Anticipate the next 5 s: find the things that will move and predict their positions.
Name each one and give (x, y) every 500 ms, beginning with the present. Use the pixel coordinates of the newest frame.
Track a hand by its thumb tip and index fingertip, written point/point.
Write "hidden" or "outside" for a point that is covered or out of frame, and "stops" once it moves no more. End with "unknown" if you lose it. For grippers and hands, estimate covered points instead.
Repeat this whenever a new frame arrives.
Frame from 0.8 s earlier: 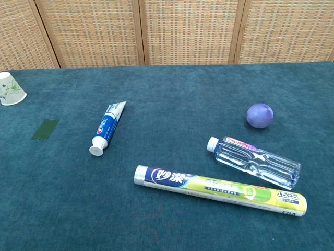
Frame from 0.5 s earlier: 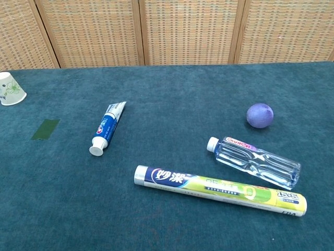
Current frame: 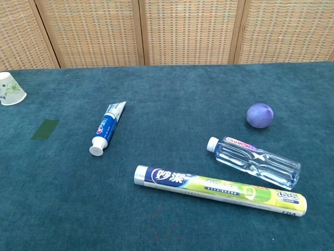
five-fingered robot hand: outside outside (0, 135)/(10, 89) (11, 138)/(28, 92) (25, 140)/(47, 96) (34, 141)/(57, 99) (35, 142)/(57, 101) (39, 140)/(60, 101) (41, 132)/(61, 99) (44, 121)/(62, 93) (40, 122)/(55, 100)

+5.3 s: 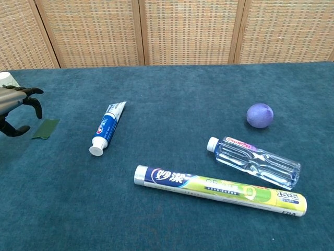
green tape strip: (46, 129) (46, 129) (46, 129) (46, 129) (46, 129) (46, 129) (47, 128) (47, 127) (47, 126) (46, 119) (47, 96)
five-fingered robot hand: (29, 128)/(40, 117) (27, 135)/(38, 121) (35, 136)/(45, 122) (36, 138)/(46, 122) (37, 139)/(47, 124) (37, 138)/(46, 126) (39, 136)/(46, 128) (39, 133)/(41, 129) (37, 130)/(39, 126) (41, 115)/(43, 111) (39, 90)/(40, 86)

